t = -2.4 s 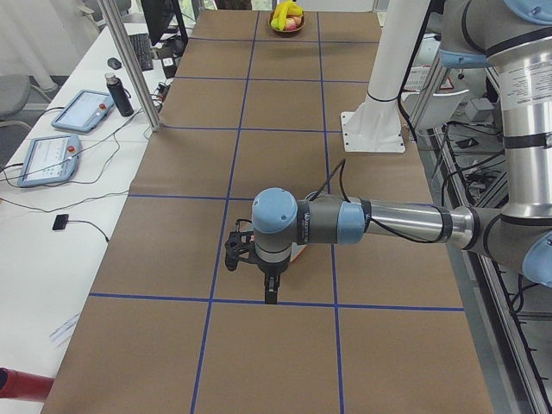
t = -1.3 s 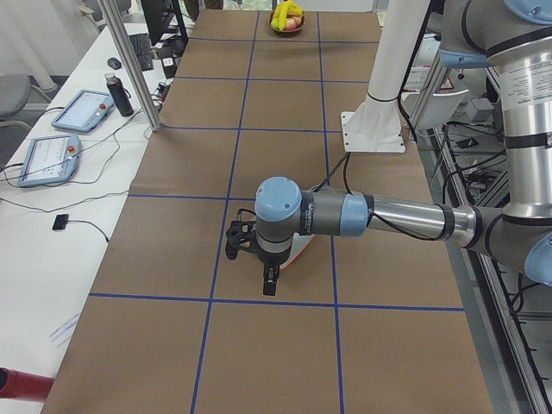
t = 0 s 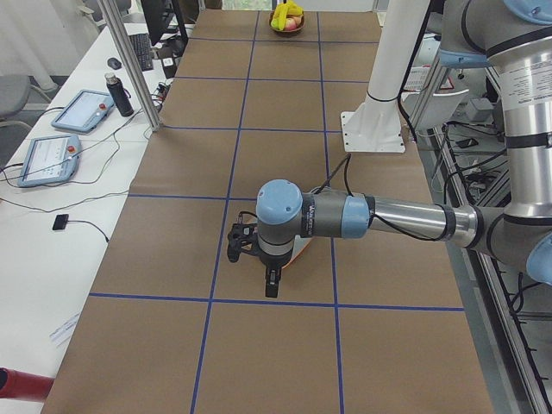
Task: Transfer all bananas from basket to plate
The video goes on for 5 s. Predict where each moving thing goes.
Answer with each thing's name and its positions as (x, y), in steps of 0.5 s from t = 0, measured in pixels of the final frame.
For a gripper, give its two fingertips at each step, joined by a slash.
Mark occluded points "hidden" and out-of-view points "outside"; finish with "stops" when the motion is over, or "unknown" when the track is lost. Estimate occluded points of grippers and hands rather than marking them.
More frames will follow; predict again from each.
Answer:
long yellow banana: (282, 15) (282, 15) (280, 13) (279, 12) (275, 12) (266, 14) (258, 16) (250, 22) (240, 37) (236, 55) (235, 75)
robot's left gripper: (272, 293)/(276, 261) (274, 294)/(277, 262) (274, 294)/(277, 263) (274, 294)/(277, 262) (274, 294)/(277, 262) (270, 291)/(274, 259) (249, 271)/(258, 242) (224, 233)/(242, 208) (209, 178)/(222, 154) (227, 127)/(234, 103) (233, 106)/(225, 83)
robot's right gripper: (286, 13)/(277, 8) (290, 15)/(282, 11) (290, 18)/(285, 16) (285, 17)/(281, 15) (282, 12)/(278, 10) (275, 7)/(273, 5) (266, 7)/(264, 5) (253, 25)/(253, 24) (240, 46)/(241, 45) (236, 63)/(238, 64) (241, 73)/(242, 74)

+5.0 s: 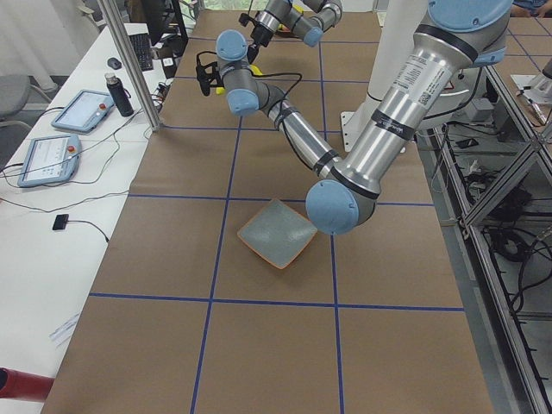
long yellow banana: (235, 75) (243, 74) (250, 74) (256, 74) (255, 83) (248, 107) (241, 131) (245, 160) (255, 192) (265, 223) (270, 234)
robot's left gripper: (233, 105)/(225, 82) (228, 94)/(214, 74) (240, 94)/(226, 75) (245, 92)/(236, 79) (242, 89)/(237, 81) (235, 97)/(230, 89) (238, 135)/(233, 127) (249, 177)/(246, 168) (260, 218)/(261, 208) (261, 238)/(263, 228) (256, 236)/(261, 218)
robot's right gripper: (241, 73)/(242, 74) (248, 73)/(249, 74) (250, 71)/(250, 73) (250, 72)/(251, 74) (252, 71)/(253, 74) (255, 67)/(256, 72) (249, 66)/(251, 67) (246, 58)/(248, 54) (251, 42)/(250, 36) (259, 29)/(256, 22) (264, 21)/(261, 15)

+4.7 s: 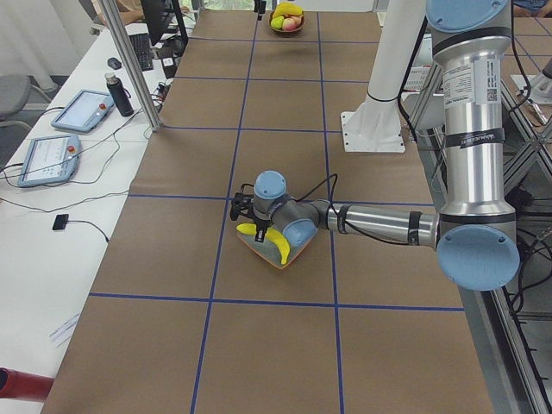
long yellow banana: (269, 238) (272, 231) (273, 227) stops
curved yellow banana: (288, 11) (288, 11) (288, 11) (288, 11) (288, 11) (288, 11) (288, 11) (286, 11) (283, 9) (273, 5) (263, 14)
robot's left gripper: (259, 238)/(261, 227) (255, 230)/(262, 208) (253, 222)/(261, 199) (253, 219)/(261, 196) (253, 218)/(261, 196) (253, 218)/(261, 195) (253, 217)/(260, 195) (252, 217)/(260, 194) (252, 216)/(260, 194) (252, 215)/(260, 193) (245, 200)/(253, 178)
robot's right gripper: (262, 25)/(258, 18) (266, 19)/(263, 12) (275, 19)/(271, 13) (283, 22)/(279, 15) (284, 21)/(281, 15) (284, 22)/(281, 16) (285, 23)/(282, 18) (285, 23)/(282, 20) (281, 21)/(278, 17) (272, 16)/(269, 12) (260, 16)/(259, 14)

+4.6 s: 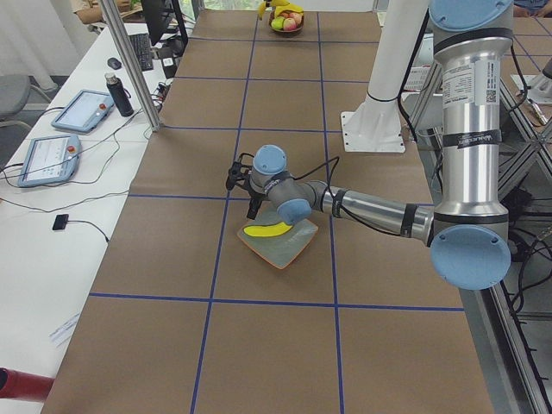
curved yellow banana: (272, 4) (261, 16) (251, 28) (246, 41) (247, 57) (248, 73) (249, 82) (252, 83) (251, 97) (248, 125) (244, 154)
robot's left gripper: (251, 215)/(259, 192) (243, 194)/(252, 172) (239, 154)/(250, 134) (248, 115)/(257, 93) (263, 96)/(271, 74) (267, 95)/(275, 73) (268, 94)/(276, 72) (270, 92)/(276, 73) (271, 89)/(274, 80) (267, 110)/(270, 101) (259, 159)/(260, 149)
robot's right gripper: (269, 15)/(267, 12) (259, 18)/(258, 16) (245, 34)/(246, 32) (234, 58)/(237, 57) (237, 73)/(241, 72) (247, 77)/(250, 78) (253, 79)/(256, 80) (254, 78)/(256, 80) (253, 76)/(257, 79) (246, 69)/(252, 72) (243, 63)/(250, 62)

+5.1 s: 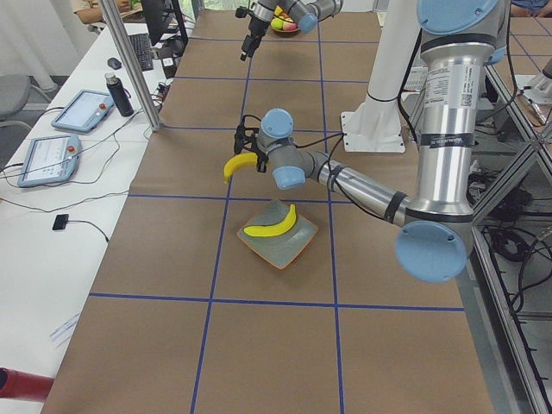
curved yellow banana: (243, 162) (253, 191) (262, 219) (267, 234) stops
robot's left gripper: (260, 177)/(261, 168) (272, 229)/(275, 220) (275, 242)/(283, 222) (274, 222)/(284, 201) (272, 214)/(283, 192) stops
robot's right gripper: (242, 62)/(249, 59) (246, 51)/(249, 44) (252, 37)/(252, 29) (258, 26)/(256, 18) (267, 17)/(264, 9) (283, 18)/(279, 11) (292, 18)/(289, 11) stops

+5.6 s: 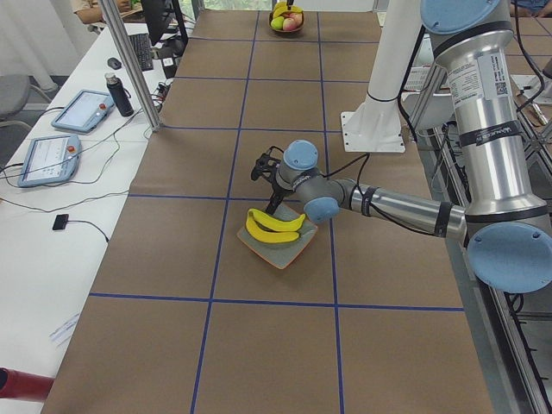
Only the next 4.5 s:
yellow banana: (286, 9) (286, 9) (285, 9) (285, 9) (285, 9) (282, 8) (280, 7) (271, 7) (255, 23) (240, 41)
robot's left gripper: (270, 210)/(281, 189) (270, 210)/(281, 189) (269, 209)/(281, 189) (269, 209)/(281, 188) (269, 208)/(280, 188) (269, 209)/(280, 188) (269, 209)/(280, 188) (268, 208)/(280, 187) (264, 197)/(275, 176) (248, 159)/(255, 137)
robot's right gripper: (291, 18)/(290, 15) (288, 16)/(287, 15) (285, 17)/(284, 14) (288, 21)/(285, 14) (290, 24)/(287, 17) (288, 22)/(286, 19) (281, 19)/(280, 16) (268, 17)/(266, 14) (257, 30)/(256, 27) (242, 53)/(242, 51)

